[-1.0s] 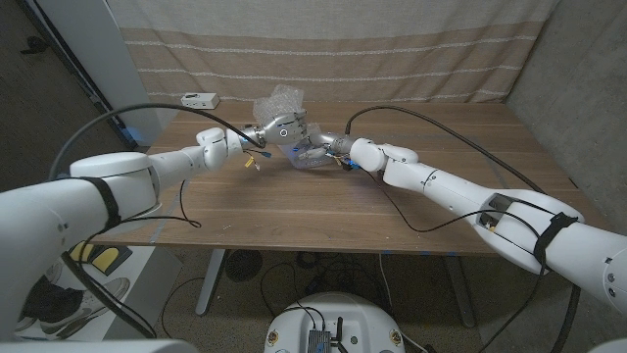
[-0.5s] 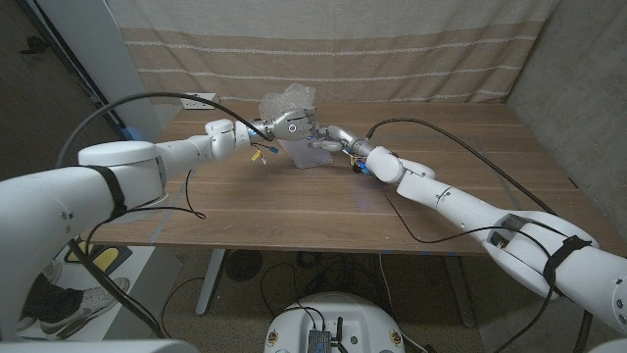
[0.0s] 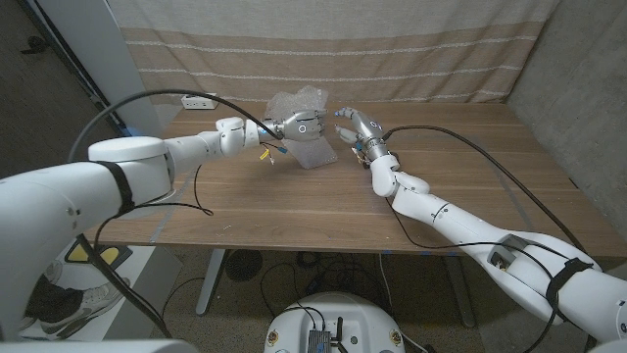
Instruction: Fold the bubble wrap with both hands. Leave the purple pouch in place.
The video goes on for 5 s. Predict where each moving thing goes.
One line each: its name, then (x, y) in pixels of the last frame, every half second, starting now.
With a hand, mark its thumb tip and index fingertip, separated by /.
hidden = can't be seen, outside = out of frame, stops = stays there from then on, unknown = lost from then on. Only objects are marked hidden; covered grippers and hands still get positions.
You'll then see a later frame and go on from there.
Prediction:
clear bubble wrap: (302, 126) (304, 128) (307, 129) (309, 133) (312, 137) stops
left robot hand: (320, 119)/(326, 115) (323, 120)/(329, 115) (326, 121)/(332, 116) (333, 124)/(340, 121) (337, 124)/(348, 120) (338, 121)/(346, 114) (339, 112)/(338, 98) (321, 105)/(328, 94) (305, 104)/(312, 94) (297, 108)/(306, 101) (294, 112)/(303, 110)
right robot hand: (336, 126)/(336, 113) (346, 120)/(348, 99) (356, 114)/(361, 85) (351, 101)/(355, 73) (349, 94)/(349, 65) (347, 92)/(347, 65) (345, 91)/(344, 67) (342, 89)/(341, 75) (337, 95)/(336, 82) (325, 106)/(323, 97) (313, 119)/(310, 110)

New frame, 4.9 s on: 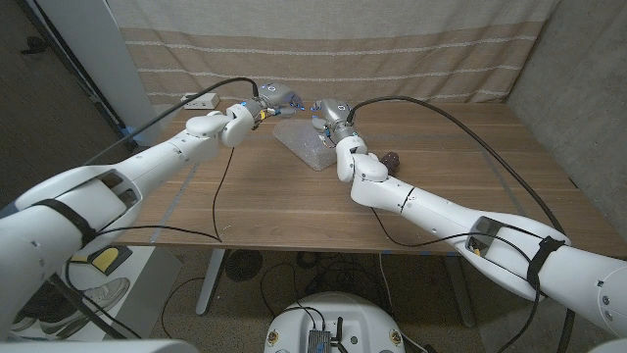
left robot hand: (295, 111)/(304, 108) (292, 119)/(302, 119) (290, 125)/(299, 124) (289, 131)/(297, 129) (288, 135)/(296, 134) (288, 138)/(295, 136) (288, 139)/(295, 137) (289, 134)/(295, 132) (291, 129)/(296, 125) (292, 123)/(297, 119) (286, 115)/(291, 110)
right robot hand: (315, 117)/(312, 108) (306, 129)/(302, 121) (301, 137)/(296, 128) (297, 143)/(291, 135) (298, 147)/(292, 141) (299, 150)/(293, 146) (300, 152)/(294, 149) (301, 147)/(297, 144) (304, 141)/(299, 136) (306, 135)/(302, 128) (315, 127)/(310, 120)

